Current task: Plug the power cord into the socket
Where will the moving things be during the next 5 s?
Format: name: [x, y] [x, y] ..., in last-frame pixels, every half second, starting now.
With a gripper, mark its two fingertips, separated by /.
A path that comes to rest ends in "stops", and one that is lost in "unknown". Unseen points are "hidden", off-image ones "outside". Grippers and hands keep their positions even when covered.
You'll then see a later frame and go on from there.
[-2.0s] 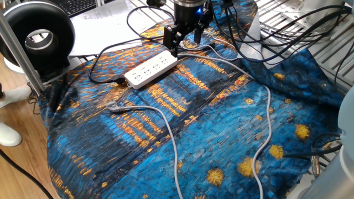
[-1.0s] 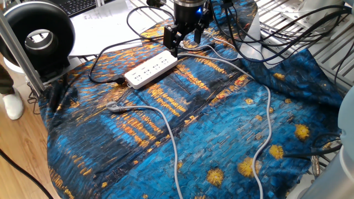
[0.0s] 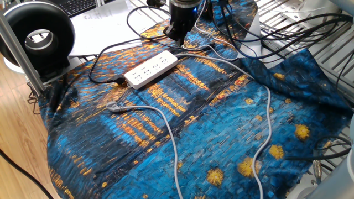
gripper: [179, 45]/[179, 44] [179, 46]/[179, 46] [181, 52]/[181, 51] [183, 55]/[183, 55] [182, 57]/[182, 56] [181, 58]/[181, 58] [180, 58]/[180, 58] [176, 56]/[178, 55] [175, 52]/[176, 50] [173, 42]/[174, 40] [174, 46]/[176, 43]

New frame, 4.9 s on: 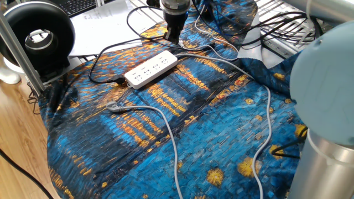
gripper: [175, 44]/[176, 43] [173, 44]/[176, 39] [168, 34]/[170, 28] [168, 30]/[169, 23] [173, 33]/[174, 25] [177, 40]/[178, 32] [178, 39]/[180, 31] [177, 39]/[178, 31] [175, 42]/[178, 34] [174, 42]/[178, 35] [177, 42]/[180, 34]

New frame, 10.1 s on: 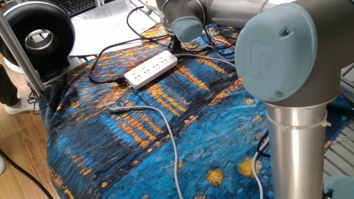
white power cord plug: [180, 42] [180, 42] [180, 42] [180, 42] [179, 42] [179, 42] [179, 41] [179, 39] [181, 36] [184, 33] [185, 32]
gripper: [178, 47]/[182, 41] [178, 46]/[181, 39] [177, 43]/[180, 36] [177, 44]/[180, 37] [177, 44]/[180, 38] [176, 46]/[180, 39] [176, 45]/[179, 38] [176, 43]/[179, 36] [178, 40]/[181, 34] [182, 36]/[184, 31] [184, 35]/[186, 31]

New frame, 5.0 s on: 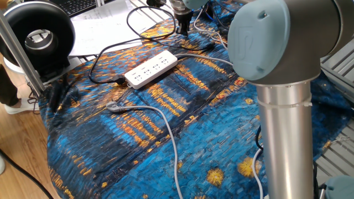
white power cord plug: [185, 32] [185, 33] [185, 33] [185, 33] [185, 34] [185, 33] [183, 29] [179, 31] [178, 39] [177, 44] [174, 47]
gripper: [184, 35]/[186, 31] [184, 36]/[186, 31] [184, 36]/[186, 32] [184, 37]/[186, 32] [186, 35]/[186, 34] [185, 34]/[185, 33] [184, 30]/[184, 29] [181, 32]/[181, 31] [181, 40]/[181, 40] [179, 45]/[179, 45] [175, 46]/[175, 46]

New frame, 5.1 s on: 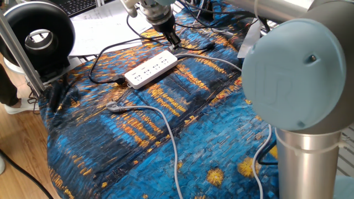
white power cord plug: [173, 48] [171, 44] [167, 44] [163, 46] [164, 51] [165, 54] [165, 55] [164, 56] [164, 58] stops
gripper: [175, 46]/[175, 46] [173, 42]/[173, 42] [169, 43]/[169, 43] [165, 43]/[164, 43] [166, 47]/[165, 47] [167, 51]/[167, 51] [166, 51]/[166, 51] [166, 52]/[166, 52] [166, 54]/[166, 53] stops

